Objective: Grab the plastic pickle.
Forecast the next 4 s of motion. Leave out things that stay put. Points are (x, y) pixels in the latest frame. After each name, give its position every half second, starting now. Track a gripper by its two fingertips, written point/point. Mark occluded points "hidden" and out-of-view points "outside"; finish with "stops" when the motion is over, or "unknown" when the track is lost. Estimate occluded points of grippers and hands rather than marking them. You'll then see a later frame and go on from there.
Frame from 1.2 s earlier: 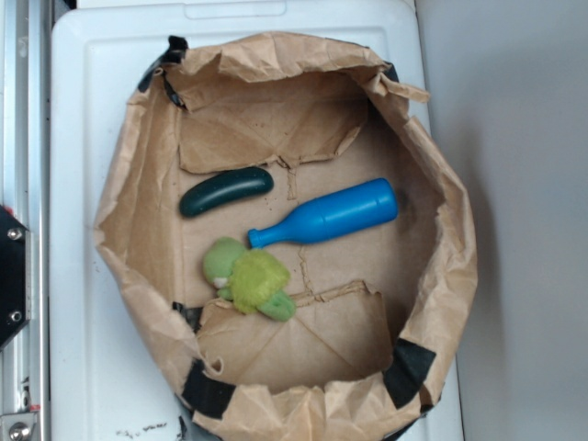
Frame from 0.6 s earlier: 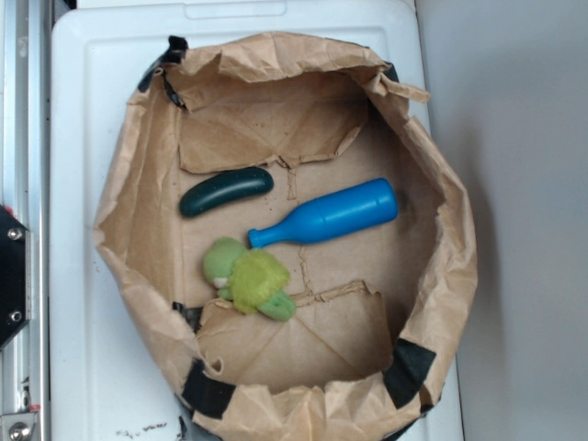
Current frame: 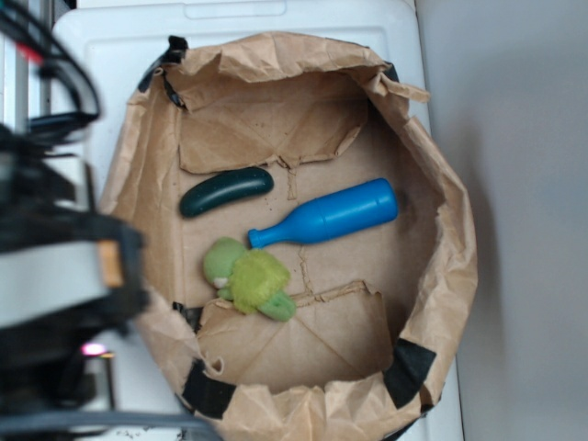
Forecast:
dark green plastic pickle: (226, 190) hidden (226, 190) (226, 190) (226, 190) (225, 189) (250, 164) (256, 164) (250, 176)
black robot gripper: (51, 404)/(55, 303) (211, 310)/(216, 209) (167, 236)/(176, 138) (167, 217)/(176, 123) (193, 217)/(201, 136) (211, 217)/(217, 151) (235, 189)/(240, 140) (236, 187)/(242, 143) (223, 199)/(231, 152)

